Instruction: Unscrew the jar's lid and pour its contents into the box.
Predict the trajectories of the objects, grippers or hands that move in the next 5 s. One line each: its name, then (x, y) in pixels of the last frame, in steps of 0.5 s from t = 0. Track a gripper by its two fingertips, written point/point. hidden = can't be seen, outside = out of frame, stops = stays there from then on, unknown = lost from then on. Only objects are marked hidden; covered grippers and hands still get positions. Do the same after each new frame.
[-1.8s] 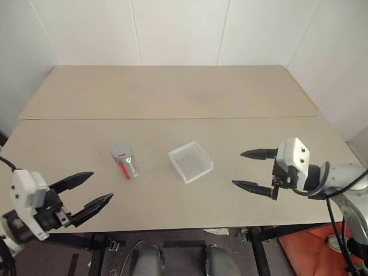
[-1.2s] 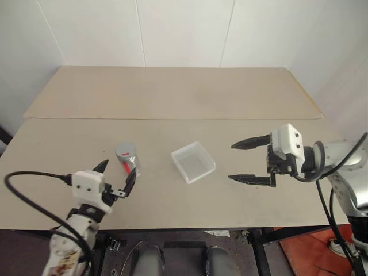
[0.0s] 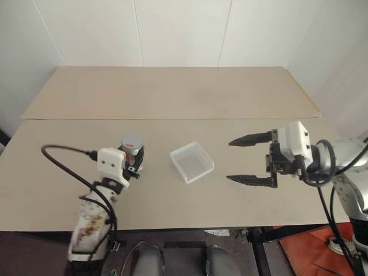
silver jar with red stripe: (134, 155) (156, 145) (168, 146) (169, 150) (169, 155) (166, 156) (161, 154) (159, 152) (156, 150) (149, 152) (154, 148)
gray lid with red mark: (132, 143) (154, 130) (166, 129) (167, 133) (168, 138) (164, 140) (158, 138) (156, 136) (154, 134) (146, 136) (152, 132)
left gripper: (123, 145)/(144, 146) (152, 132)/(164, 145) (166, 131)/(175, 148) (167, 134)/(177, 153) (166, 136)/(175, 158) (162, 138)/(171, 161) (158, 139)/(171, 157) (156, 138)/(167, 155) (153, 136)/(163, 153) (146, 137)/(158, 155) (152, 133)/(163, 152)
right gripper: (228, 144)/(226, 177) (189, 122)/(181, 151) (166, 114)/(157, 140) (160, 120)/(157, 143) (153, 128)/(162, 152) (156, 125)/(163, 153) (159, 110)/(147, 137) (158, 113)/(145, 139) (156, 116)/(144, 142) (177, 112)/(165, 134) (174, 110)/(162, 134)

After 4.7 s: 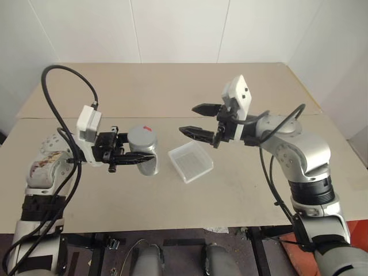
silver jar with red stripe: (145, 153) (160, 145) (161, 145) (153, 147) (149, 148) (154, 147) (158, 146) (159, 143) (157, 138) (165, 132) (180, 129)
gray lid with red mark: (142, 137) (158, 129) (158, 129) (151, 131) (146, 133) (151, 131) (156, 130) (180, 136) (219, 147) (239, 160) (241, 163)
left gripper: (142, 137)/(155, 156) (158, 131)/(168, 150) (159, 131)/(168, 149) (152, 133)/(163, 151) (148, 133)/(159, 152) (152, 133)/(162, 151) (156, 132)/(166, 151) (157, 129)/(167, 147) (157, 125)/(168, 141) (166, 122)/(176, 135) (184, 127)/(191, 135)
right gripper: (191, 109)/(179, 129) (162, 110)/(151, 137) (153, 111)/(141, 137) (165, 113)/(153, 139) (185, 108)/(172, 131) (172, 111)/(159, 135) (159, 114)/(147, 139) (179, 125)/(168, 143) (220, 139)/(208, 150) (237, 151)/(226, 161) (232, 146)/(223, 161)

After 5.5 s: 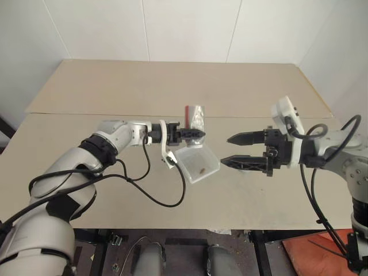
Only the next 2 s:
silver jar with red stripe: (195, 126) (167, 99) (150, 120) (151, 133) (151, 139)
left gripper: (202, 131)/(206, 134) (170, 95)/(177, 92) (141, 114)/(160, 114) (136, 136)/(154, 145) (128, 155)/(145, 174)

